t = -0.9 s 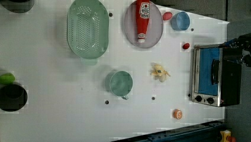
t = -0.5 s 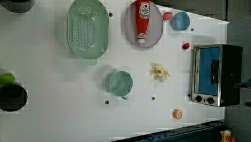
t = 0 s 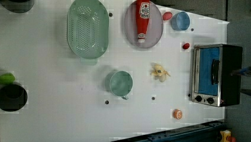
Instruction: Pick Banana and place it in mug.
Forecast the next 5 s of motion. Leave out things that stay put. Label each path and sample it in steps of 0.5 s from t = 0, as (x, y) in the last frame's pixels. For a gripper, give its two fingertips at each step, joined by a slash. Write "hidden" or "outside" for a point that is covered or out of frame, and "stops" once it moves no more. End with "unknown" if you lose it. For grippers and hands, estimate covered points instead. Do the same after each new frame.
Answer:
peeled toy banana: (160, 73) (160, 73) (160, 73) (160, 72) (160, 71) (162, 65) (180, 67) (211, 67) (202, 74) (163, 85) (126, 84)
black robot gripper: (230, 74)/(240, 91) (181, 74)/(192, 86) (167, 71)/(178, 81) (157, 71)/(169, 79) (155, 73)/(163, 77) (158, 70)/(164, 73) (175, 72)/(181, 77) (205, 73)/(211, 81) (196, 81)/(204, 87) (159, 93)/(167, 99) (122, 91)/(130, 98)

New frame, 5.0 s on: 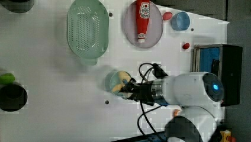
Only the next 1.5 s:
peeled toy banana: (124, 84) (125, 78) (124, 80) (120, 83)
black robot gripper: (119, 91)/(127, 98) (120, 84)/(127, 91) (118, 76)/(129, 91) (134, 76)/(147, 91)

